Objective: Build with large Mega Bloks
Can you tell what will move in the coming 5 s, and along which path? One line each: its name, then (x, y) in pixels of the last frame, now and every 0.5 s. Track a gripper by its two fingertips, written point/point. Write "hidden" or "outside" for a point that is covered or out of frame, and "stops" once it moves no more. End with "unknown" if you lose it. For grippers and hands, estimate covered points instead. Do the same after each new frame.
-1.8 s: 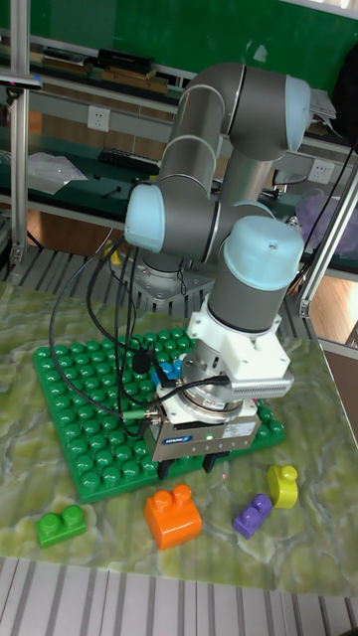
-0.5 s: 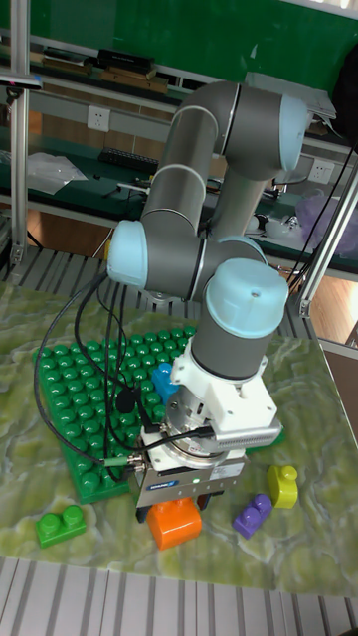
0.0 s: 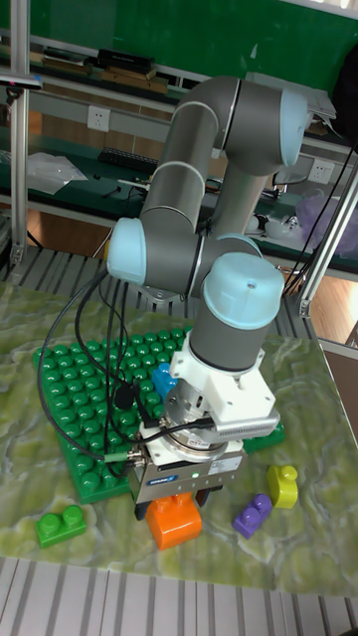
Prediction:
robot gripper: (140, 519)/(200, 505) (142, 510)/(202, 496) (136, 503)/(194, 489) (117, 499)/(170, 483) (102, 502)/(154, 486) (90, 509)/(142, 495) (78, 517)/(130, 503) (60, 528)/(118, 510) (42, 539)/(107, 517) (31, 545)/(98, 521) (29, 542)/(92, 519)

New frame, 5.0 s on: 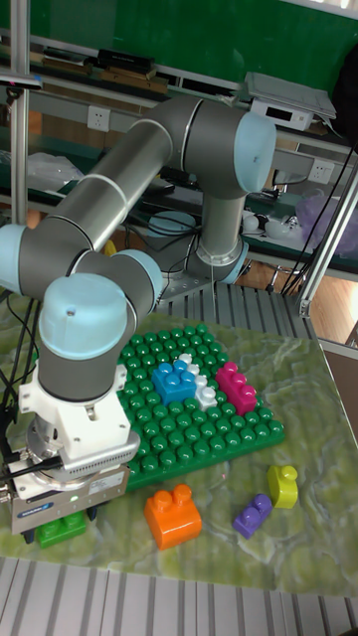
light green two-stud block: (61, 526) (61, 527) (62, 527) (62, 528) (65, 523) (69, 517) (80, 503) (119, 458) (136, 440) (139, 440) (134, 429)
robot gripper: (29, 542)/(92, 519) (33, 543)/(90, 522) (36, 544)/(88, 524) (37, 545)/(88, 525) (40, 540)/(91, 522) (44, 534)/(96, 517) (55, 519)/(106, 504) (94, 471)/(143, 459) (112, 452)/(160, 441) (114, 452)/(163, 442) (110, 439)/(158, 432)

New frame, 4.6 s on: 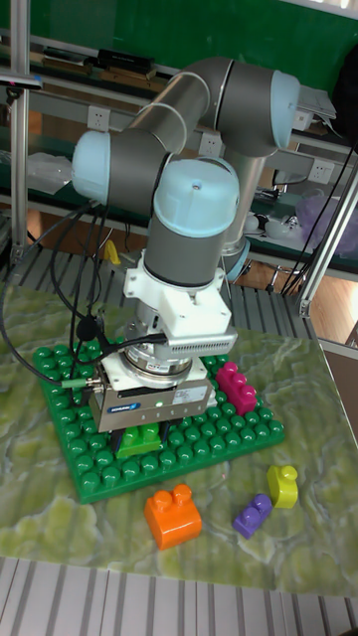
light green two-stud block: (139, 440) (133, 426) (127, 412) (125, 403) (127, 399) (128, 396) (138, 385) (155, 369) (167, 360) (175, 362) (180, 364)
robot gripper: (115, 452)/(163, 443) (109, 436)/(156, 429) (103, 420)/(149, 415) (102, 412)/(147, 407) (104, 408)/(148, 402) (106, 405)/(149, 399) (117, 394)/(159, 389) (134, 377)/(175, 374) (146, 368)/(187, 366) (156, 370)/(193, 366) (162, 372)/(198, 367)

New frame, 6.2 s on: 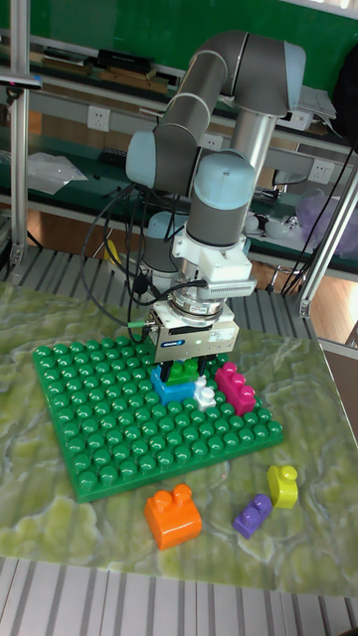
light green two-stud block: (182, 373) (182, 373) (181, 373) (181, 373) (181, 372) (181, 371) (177, 374) stops
green studded baseplate: (151, 409) (151, 408) (150, 408) (150, 406) (151, 404) (152, 401) (147, 403) stops
robot gripper: (164, 381)/(201, 375) (164, 382)/(200, 376) (163, 383)/(200, 376) (163, 382)/(200, 376) (163, 382)/(199, 374) (164, 381)/(199, 373) (159, 383)/(195, 376) (157, 384)/(193, 379) (157, 386)/(193, 382) (159, 384)/(195, 380) (160, 382)/(198, 377)

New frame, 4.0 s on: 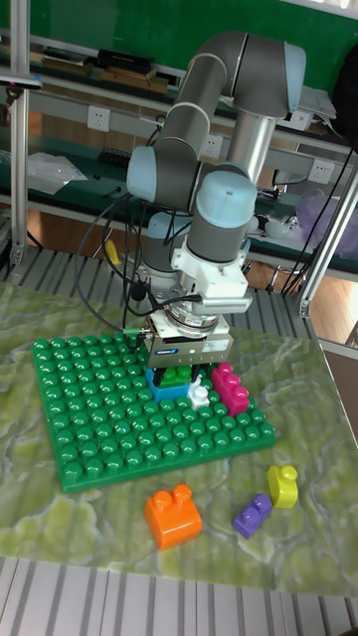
robot gripper: (157, 386)/(193, 382) (159, 384)/(195, 380) (160, 382)/(198, 377) (161, 381)/(199, 375) (161, 378)/(199, 373) (160, 377)/(196, 373) (159, 375)/(194, 373) (159, 376)/(194, 374) (158, 379)/(194, 376) (157, 382)/(194, 378) (158, 379)/(199, 376)

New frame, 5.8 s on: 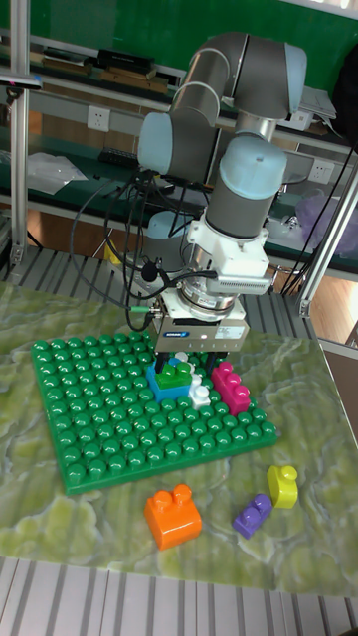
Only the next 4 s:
robot gripper: (159, 372)/(209, 372) (163, 381)/(203, 380) (168, 391)/(197, 390) (172, 403)/(192, 403) (176, 416)/(186, 416) (174, 418)/(182, 418) (171, 417)/(179, 418) (196, 441)/(204, 442) (221, 465)/(229, 466)

